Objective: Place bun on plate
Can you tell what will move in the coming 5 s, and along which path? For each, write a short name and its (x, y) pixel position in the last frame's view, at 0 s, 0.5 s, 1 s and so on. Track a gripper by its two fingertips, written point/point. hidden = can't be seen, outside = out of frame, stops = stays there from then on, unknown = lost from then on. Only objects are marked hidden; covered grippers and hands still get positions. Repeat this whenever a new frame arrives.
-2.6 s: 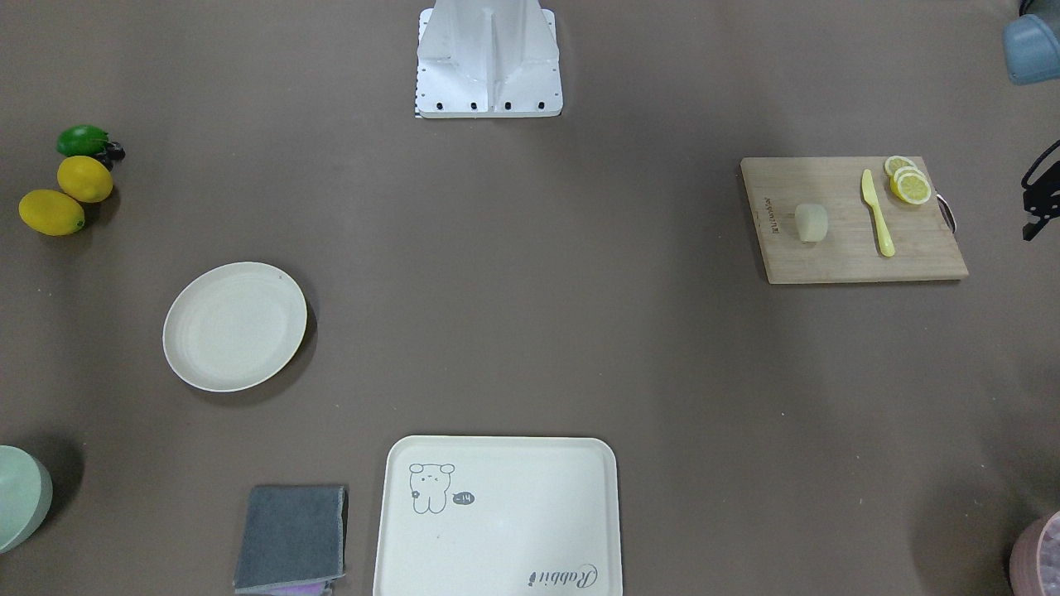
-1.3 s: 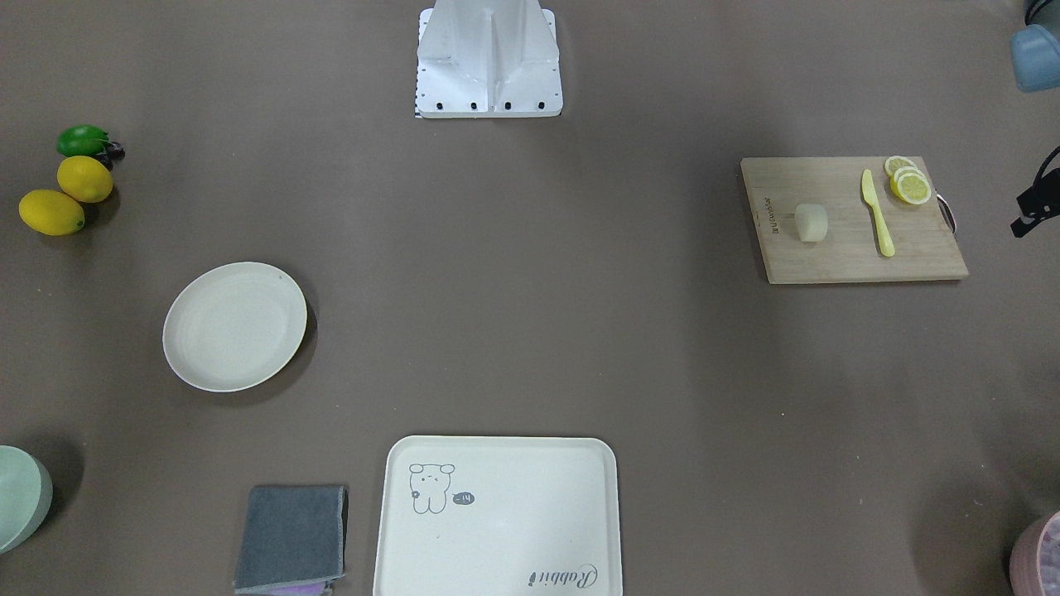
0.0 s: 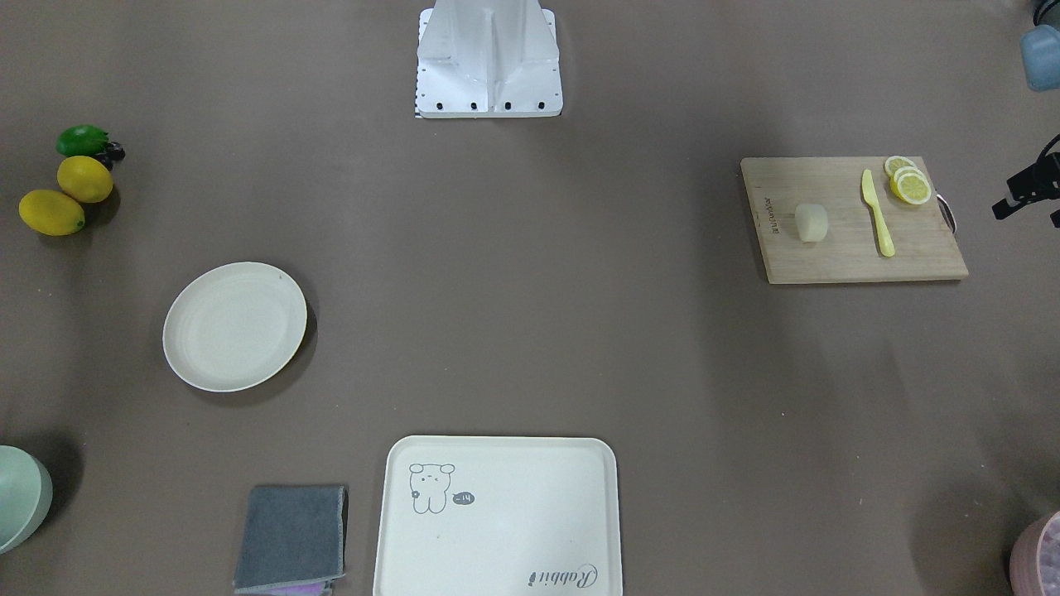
round white plate: (235, 326) (235, 326) (244, 326) (254, 326) (314, 312) (419, 285) (482, 264) (504, 250) stops
pale steamed bun: (810, 222) (810, 222) (810, 222) (810, 222) (810, 222) (810, 222) (810, 222) (810, 222) (808, 223) (805, 223) (728, 225)
robot's left gripper: (1042, 218)/(989, 211) (1047, 217)/(994, 211) (1048, 219)/(996, 214) (1048, 218)/(996, 213) (1048, 220)/(996, 215) (1029, 222)/(979, 222) (935, 223)/(885, 227) (861, 229)/(814, 234) (826, 224)/(782, 228) (804, 224)/(788, 225) (743, 229)/(733, 230)
robot's right gripper: outside (75, 294)/(12, 310) (196, 306)/(147, 316) (204, 324)/(181, 328) (204, 330)/(202, 331) (343, 302)/(340, 302) (436, 258)/(434, 258) (445, 252)/(442, 253) (451, 254)/(436, 256) (465, 251)/(414, 259) (391, 280)/(336, 287)

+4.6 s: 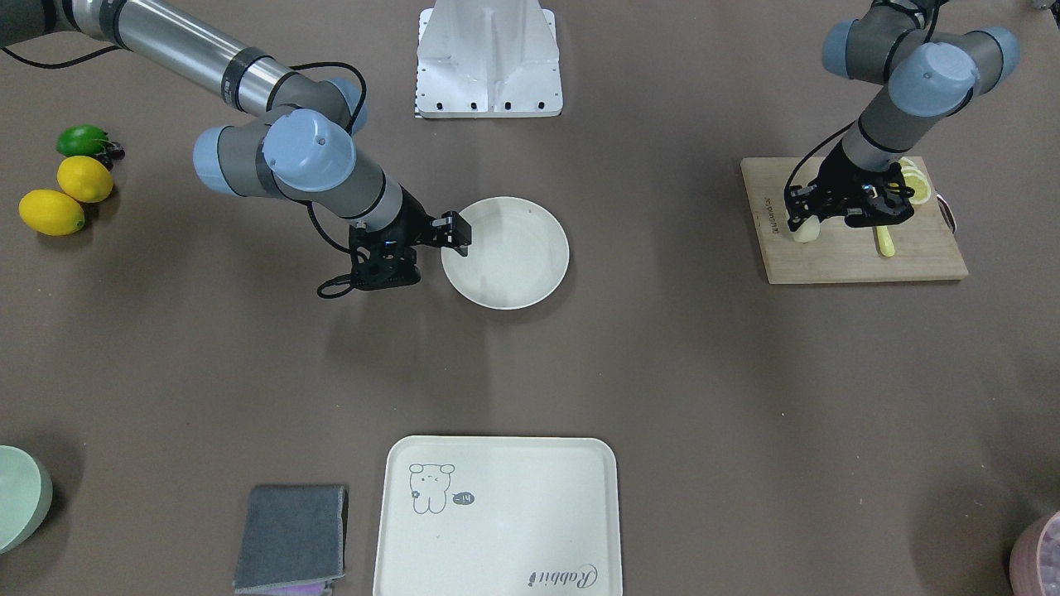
pale steamed bun: (805, 223) (703, 225) (601, 227) (510, 229) (506, 233) stops
robot's left gripper: (798, 223)/(789, 224) (709, 231)/(699, 232) (563, 228)/(551, 229) (514, 231)/(495, 234) (514, 235)/(491, 238) (536, 234)/(485, 242) (659, 237)/(596, 239) (950, 264)/(880, 253) outside/(1028, 233) outside outside
robot's right gripper: (461, 254)/(408, 261) (353, 290)/(298, 298) (252, 314)/(197, 322) (223, 316)/(169, 323) (220, 316)/(166, 323) (210, 316)/(156, 323) (110, 338)/(50, 346) outside outside outside outside

